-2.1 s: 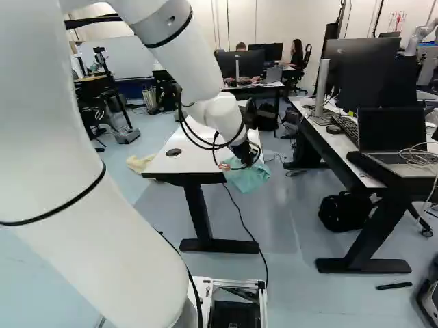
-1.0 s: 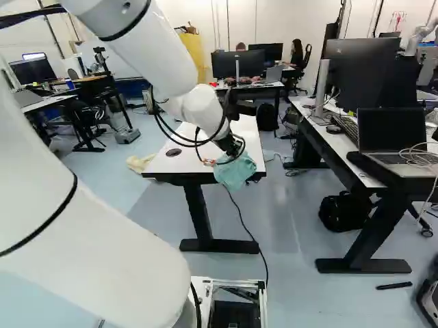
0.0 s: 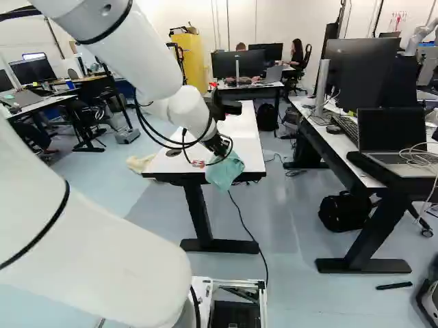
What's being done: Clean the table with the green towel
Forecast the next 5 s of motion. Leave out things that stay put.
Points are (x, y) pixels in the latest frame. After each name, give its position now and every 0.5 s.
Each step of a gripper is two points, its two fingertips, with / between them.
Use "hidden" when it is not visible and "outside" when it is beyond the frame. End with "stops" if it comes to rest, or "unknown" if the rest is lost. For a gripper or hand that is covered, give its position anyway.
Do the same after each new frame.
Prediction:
green towel: (224, 170) (228, 168) (233, 166) (239, 166) (242, 167) (242, 168) (242, 168) (240, 169) (237, 171) (241, 171) (243, 170)
robot's right gripper: (226, 158)/(227, 158) (228, 156)/(229, 156) (239, 152)/(240, 153) (249, 151)/(250, 151) (249, 154)/(250, 154) (249, 159)/(250, 160) (249, 160)/(249, 161) (245, 160)/(246, 161) (239, 164)/(240, 164) (248, 165)/(249, 165) (249, 160)/(250, 160)

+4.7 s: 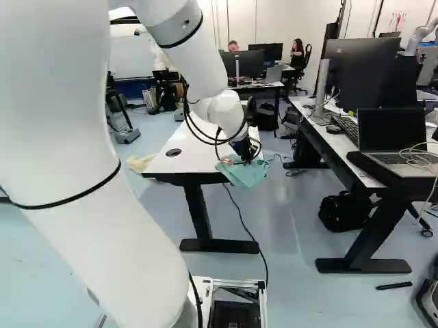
green towel: (244, 171) (243, 169) (240, 165) (233, 162) (224, 161) (215, 162) (211, 163) (200, 160) (191, 156) (184, 156) (177, 156)
robot's right gripper: (251, 164)/(252, 164) (246, 159)/(247, 159) (243, 153)/(244, 153) (232, 148)/(233, 149) (221, 149)/(222, 149) (210, 150)/(211, 150) (207, 150)/(207, 150) (200, 144)/(201, 144) (189, 142)/(190, 142) (179, 141)/(180, 141) (173, 141)/(175, 141)

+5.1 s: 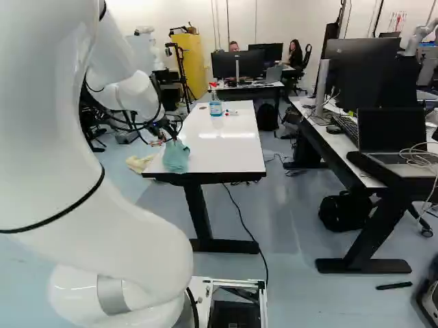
robot's right gripper: (171, 141)/(177, 141) (161, 140)/(185, 139) (165, 139)/(194, 139) (176, 138)/(204, 139) (186, 138)/(214, 140) (187, 138)/(215, 140) (188, 140)/(216, 142) (190, 143)/(218, 145) (191, 147)/(219, 148) (190, 152)/(219, 152) (188, 155)/(218, 155)

